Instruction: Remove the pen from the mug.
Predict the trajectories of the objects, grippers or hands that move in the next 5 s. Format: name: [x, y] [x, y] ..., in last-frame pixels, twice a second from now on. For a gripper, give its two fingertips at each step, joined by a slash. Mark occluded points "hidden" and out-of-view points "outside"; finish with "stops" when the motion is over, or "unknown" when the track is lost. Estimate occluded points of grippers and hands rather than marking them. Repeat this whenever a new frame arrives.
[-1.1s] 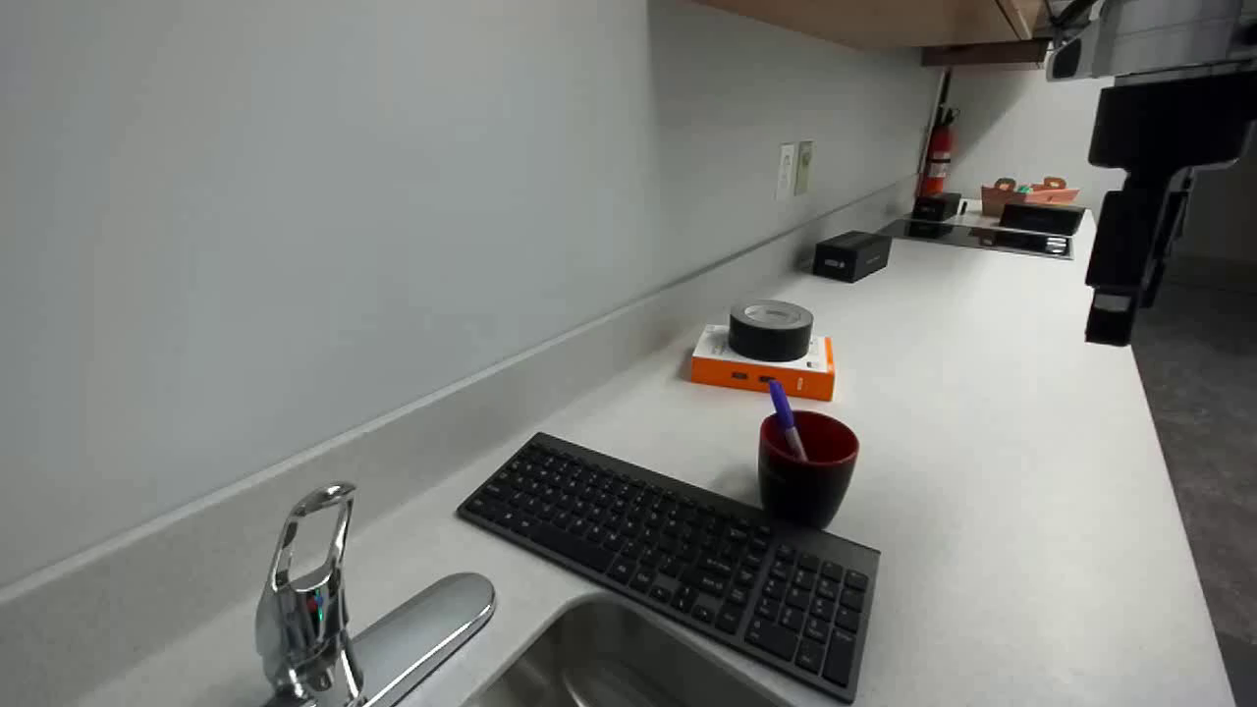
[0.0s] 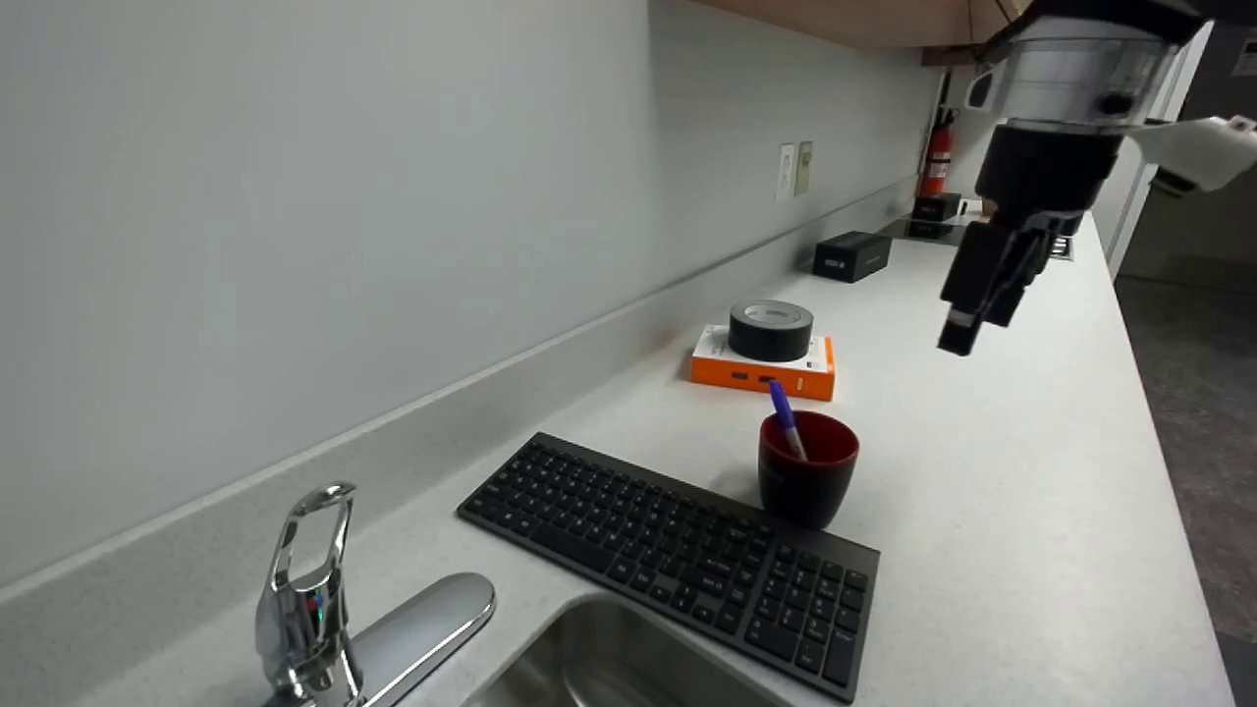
purple and grey pen: [795, 440] [795, 440] [795, 440] [795, 440] [795, 440] [798, 441] [812, 427] [851, 380] [925, 393] [931, 420] [912, 451]
black mug with red interior: [807, 467] [807, 467] [807, 467] [807, 467] [807, 467] [807, 467] [812, 468] [835, 469] [844, 471] stops
gripper: [996, 322]/[957, 348] [900, 360]/[855, 386] [892, 357]/[846, 382] [838, 376]/[789, 402] [800, 386]/[751, 412] [778, 398]/[757, 409] [774, 386]/[766, 390] [826, 334]/[818, 336] [903, 352]/[895, 354] [897, 402]/[889, 405] [883, 414]/[872, 418]

